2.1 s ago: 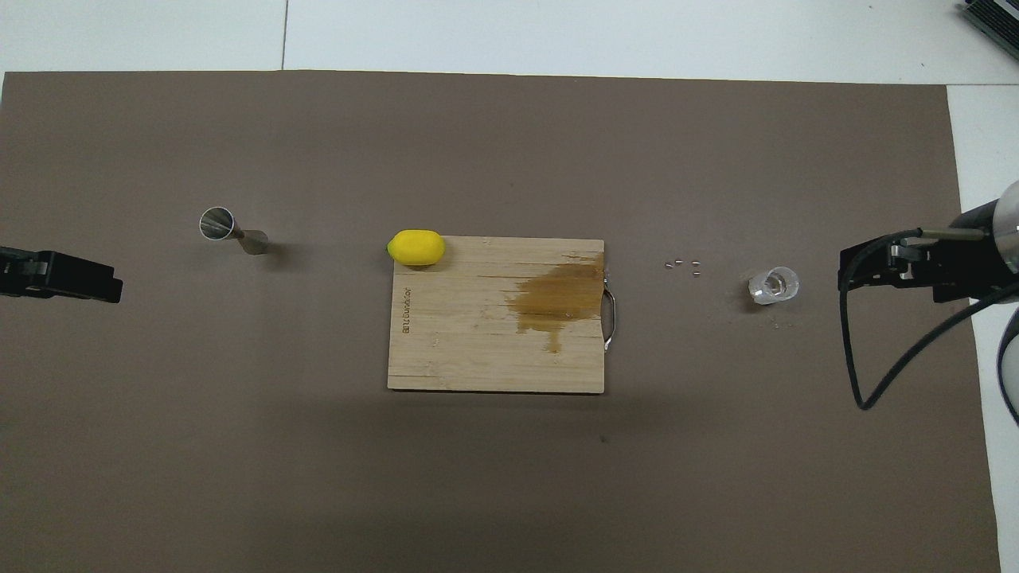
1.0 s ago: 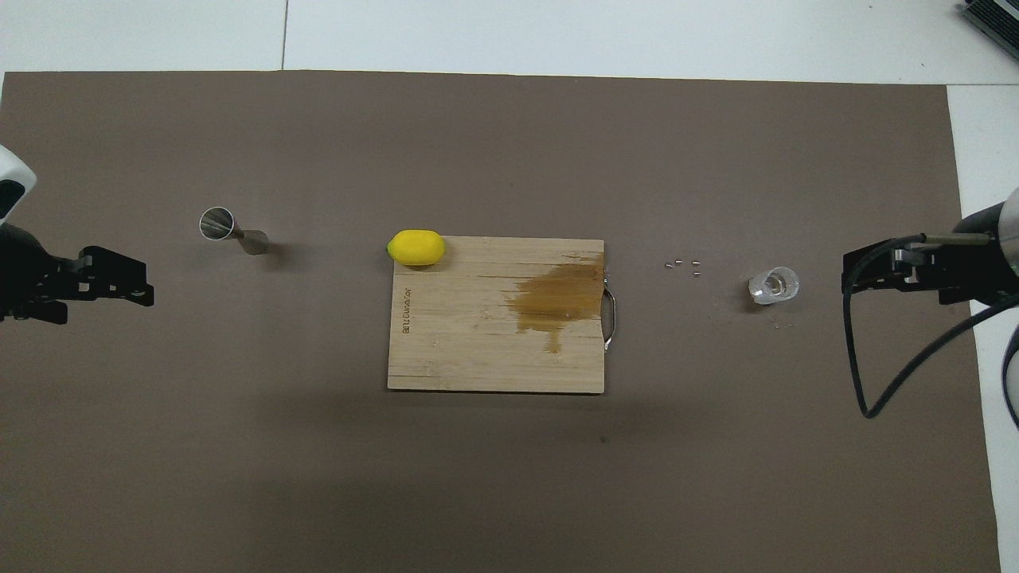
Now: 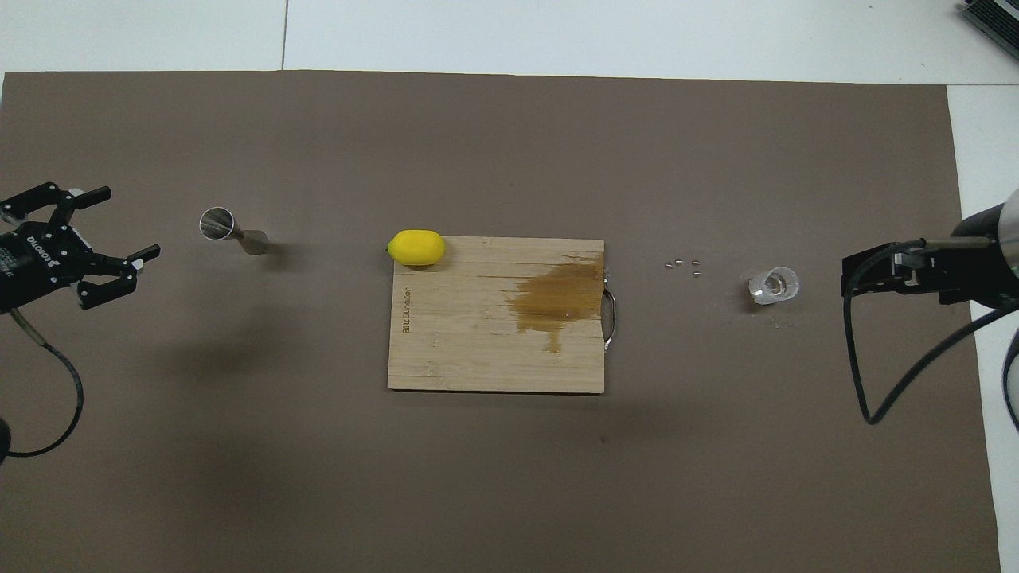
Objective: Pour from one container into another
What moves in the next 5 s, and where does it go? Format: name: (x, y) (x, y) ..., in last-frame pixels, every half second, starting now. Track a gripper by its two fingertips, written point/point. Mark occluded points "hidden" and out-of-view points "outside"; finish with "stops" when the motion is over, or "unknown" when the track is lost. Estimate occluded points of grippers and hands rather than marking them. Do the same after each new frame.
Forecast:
metal jigger: (232, 231) (232, 231) (232, 231) (232, 231) (232, 231) (232, 231) (232, 231) (269, 209) (351, 210) (497, 259) (564, 286)
robot's left gripper: (104, 191)/(150, 245) (154, 219)/(201, 258) (175, 225)/(218, 265) (186, 222)/(229, 258) (191, 218)/(233, 251) (197, 211)/(238, 241) (211, 214)/(235, 232) (256, 176)/(279, 200) (415, 204)/(437, 232) (526, 261)/(546, 289) (561, 271)/(580, 299)
robot's right gripper: (941, 292)/(849, 286) (941, 293)/(849, 286) (941, 293)/(849, 286) (941, 293)/(849, 286) (941, 293)/(849, 286) (939, 293)/(847, 287) (939, 293)/(847, 287) (963, 295)/(869, 287) (991, 302)/(892, 292) (971, 281)/(879, 269) (917, 247)/(842, 218)

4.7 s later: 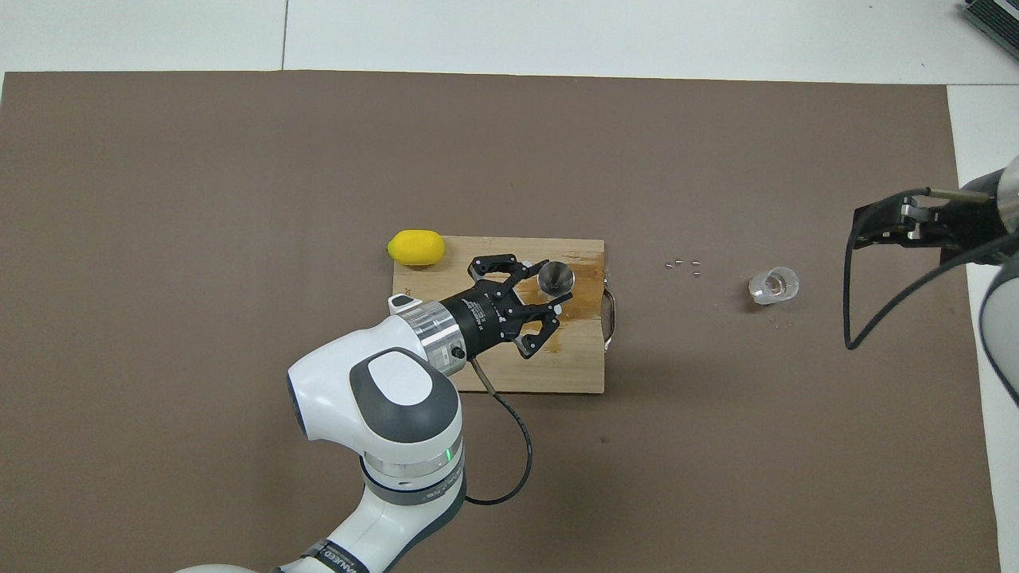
metal jigger: (556, 279) (569, 291) (574, 298) stops
small clear glass: (774, 286) (774, 286) (774, 286) (774, 286) (774, 286) (774, 286) (774, 286) (765, 281) (731, 273) (676, 270) (627, 269)
robot's left gripper: (546, 262)/(565, 290) (564, 276)/(582, 304) (564, 276)/(585, 307) (561, 276)/(595, 329) (544, 240)/(582, 296) (386, 125)/(431, 188) (236, 65)/(272, 139) (210, 115)/(184, 180) (154, 211)/(78, 234) (123, 264)/(37, 273) (115, 266)/(24, 275)
robot's right gripper: (946, 256)/(860, 240) (902, 254)/(837, 217) (857, 264)/(827, 208) (808, 291)/(802, 234) (792, 307)/(793, 253) (775, 309)/(780, 256) (768, 307)/(771, 262) (763, 297)/(766, 269) (724, 283)/(726, 253) (675, 287)/(673, 255) (626, 287)/(621, 253)

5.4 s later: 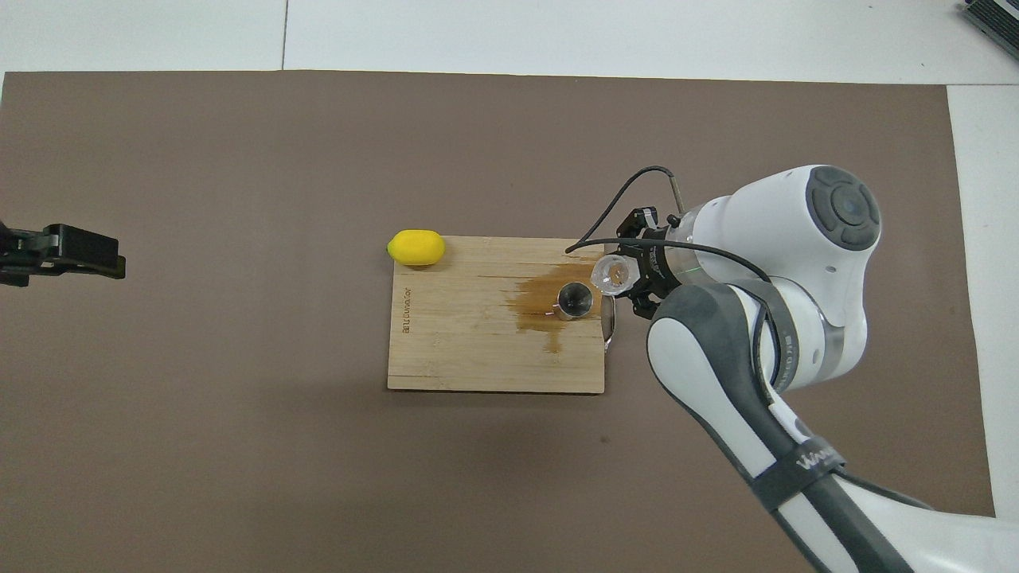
small clear glass: (615, 274) (605, 280) (597, 286) (596, 288) hidden hidden (594, 281) (606, 274) (646, 260) (705, 254) (763, 259)
robot's right gripper: (622, 290)/(615, 257) (625, 289)/(613, 257) (621, 288)/(604, 258) (624, 281)/(604, 253) (621, 281)/(601, 253) (614, 285)/(596, 255) (617, 284)/(602, 253) (621, 285)/(609, 252) (658, 275)/(653, 242) (726, 267)/(727, 235) (766, 278)/(765, 249)

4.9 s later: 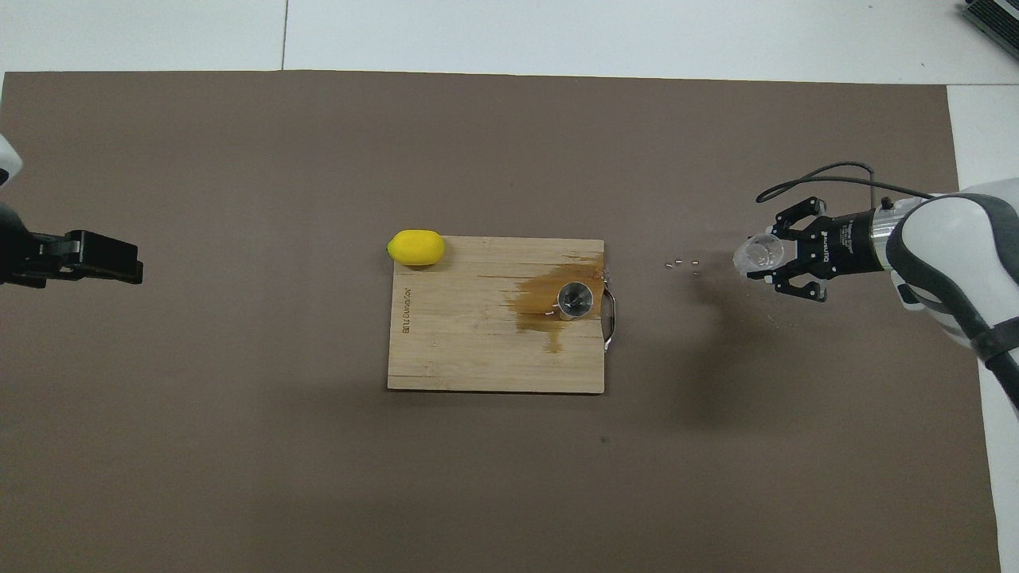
small clear glass: (759, 256) (783, 275) (782, 281) stops
robot's right gripper: (760, 275)/(760, 245) (777, 289)/(776, 261) (776, 294)/(775, 266) (787, 302)/(784, 262) (848, 312)/(840, 256) (842, 298)/(810, 249) (811, 289)/(753, 262) (875, 261)/(796, 248) (948, 268)/(859, 260) (939, 270)/(852, 263) (939, 267)/(852, 259)

